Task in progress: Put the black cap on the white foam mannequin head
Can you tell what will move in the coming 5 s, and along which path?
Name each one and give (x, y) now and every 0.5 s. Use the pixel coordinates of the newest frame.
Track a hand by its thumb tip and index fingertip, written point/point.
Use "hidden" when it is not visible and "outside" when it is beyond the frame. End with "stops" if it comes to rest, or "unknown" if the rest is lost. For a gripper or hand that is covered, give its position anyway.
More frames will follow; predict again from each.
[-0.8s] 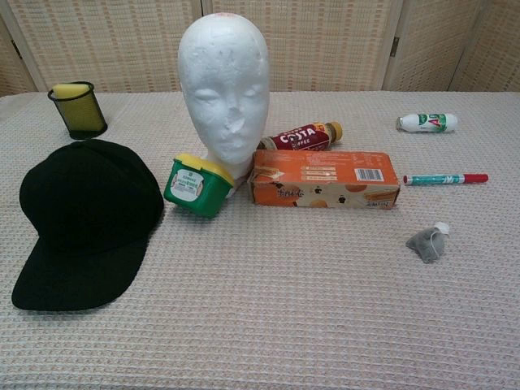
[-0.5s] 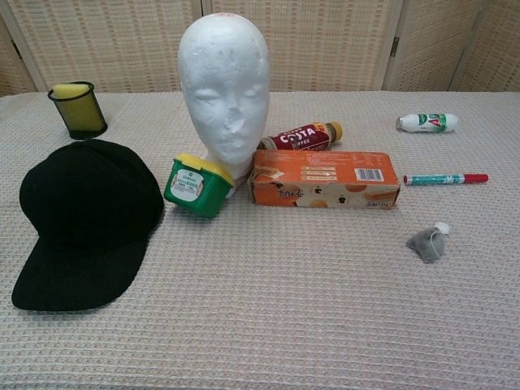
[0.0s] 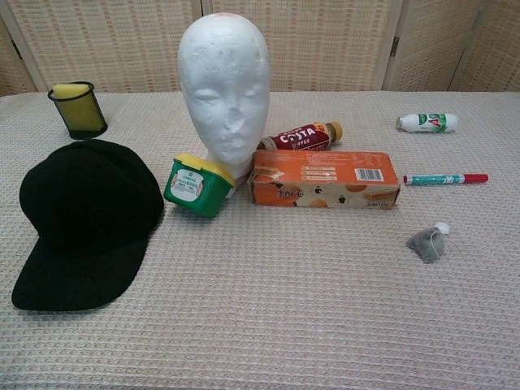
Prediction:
black baseball cap: (88, 221) (88, 221) (88, 221) (89, 219) (90, 211) (90, 171) (85, 79) (140, 0) (259, 6) (246, 23) (229, 52)
five-fingered robot hand: outside outside (72, 327)/(93, 284) (63, 310)/(79, 276) (53, 287)/(63, 263) (37, 224)/(40, 207) (24, 123)/(19, 102) outside (168, 11)/(173, 0) (161, 39)/(164, 25) (152, 79)/(153, 64)

